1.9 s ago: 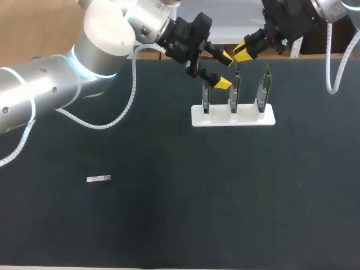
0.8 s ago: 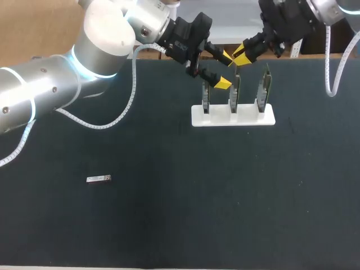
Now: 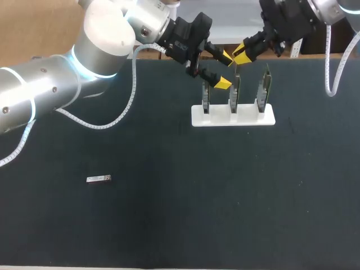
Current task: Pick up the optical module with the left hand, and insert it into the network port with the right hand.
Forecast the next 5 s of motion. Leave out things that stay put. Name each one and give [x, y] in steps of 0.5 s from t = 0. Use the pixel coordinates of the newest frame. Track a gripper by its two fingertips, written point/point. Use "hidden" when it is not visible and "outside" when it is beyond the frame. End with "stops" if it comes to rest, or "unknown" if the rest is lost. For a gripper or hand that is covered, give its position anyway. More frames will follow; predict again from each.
robot's right gripper: [236, 61]/[236, 57] [236, 60]/[236, 56] [237, 62]/[236, 58] [237, 64]/[236, 60] [236, 66]/[236, 63] [236, 67]/[235, 55] [246, 59]/[243, 39] [242, 53]/[241, 47] [239, 55]/[239, 54] [239, 58]/[239, 58] [237, 53]/[237, 53]

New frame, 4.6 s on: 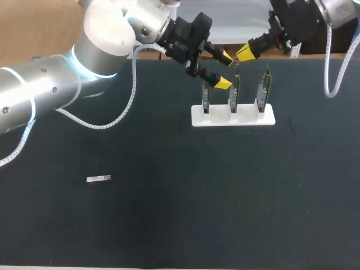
silver optical module: [237, 69] [237, 70] [237, 72] [236, 76] stops
robot's right gripper: [239, 58]/[239, 58] [237, 54]/[237, 54] [237, 60]/[237, 60] [237, 67]/[237, 67] [237, 69]/[237, 69] [235, 65]/[235, 65] [259, 47]/[259, 47] [285, 53]/[285, 53] [290, 59]/[290, 59] [285, 64]/[285, 64] [281, 68]/[281, 68]

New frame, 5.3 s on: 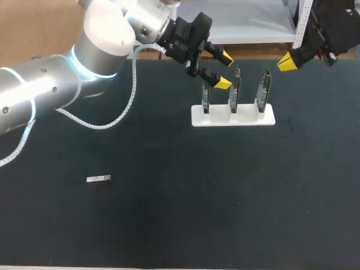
robot's left gripper: [231, 64]/[229, 85] [231, 64]/[229, 85] [231, 64]/[229, 85] [231, 64]/[229, 85] [231, 64]/[228, 85] [219, 50]/[215, 74] [168, 43]/[162, 69] [103, 84]/[98, 108] [76, 129]/[72, 158] [78, 142]/[71, 173] [91, 151]/[85, 181]
robot's right gripper: [280, 68]/[279, 68] [278, 68]/[278, 67] [277, 67]/[277, 65] [281, 76]/[274, 59] stops

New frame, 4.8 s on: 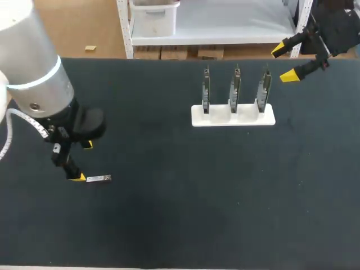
silver optical module: [99, 179] [99, 179] [99, 179] [99, 179] [99, 179] [99, 179] [100, 182] [103, 160] [122, 103] [144, 37] [181, 14]
robot's left gripper: [87, 148]/[80, 178] [93, 158]/[89, 188] [94, 167]/[91, 197] [92, 171]/[90, 201] [89, 174]/[87, 204] [89, 176]/[88, 202] [88, 186]/[88, 191] [92, 169]/[92, 173] [92, 109]/[94, 112] [119, 36]/[120, 40] [186, 12]/[186, 16]

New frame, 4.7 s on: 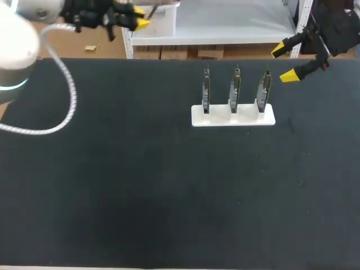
silver optical module: [152, 11] [200, 17] [248, 22] [258, 30] [265, 38] [270, 41] [274, 43] [276, 45] stops
robot's left gripper: [146, 19]/[147, 23] [207, 16]/[207, 20] [245, 32]/[245, 36] [259, 41]/[260, 44] [263, 49]/[264, 53] [268, 51]/[269, 54] [272, 54]/[272, 57] [274, 56]/[275, 59] stops

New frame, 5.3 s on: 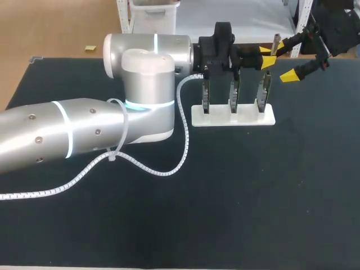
robot's left gripper: [273, 56]/[274, 59] [273, 56]/[274, 59] [273, 56]/[274, 59] [273, 58]/[274, 61] [273, 58]/[274, 61] [273, 58]/[274, 61] [273, 58]/[274, 61] [273, 58]/[274, 61] [273, 58]/[274, 61] [273, 56]/[275, 62] [266, 51]/[272, 75]
robot's right gripper: [281, 79]/[273, 56] [281, 79]/[273, 56] [281, 79]/[273, 56] [281, 79]/[273, 56] [286, 58]/[280, 35] [287, 51]/[280, 28] [283, 52]/[274, 30] [279, 51]/[270, 30] [275, 43]/[273, 38] [274, 42]/[273, 39] [274, 39]/[272, 36]

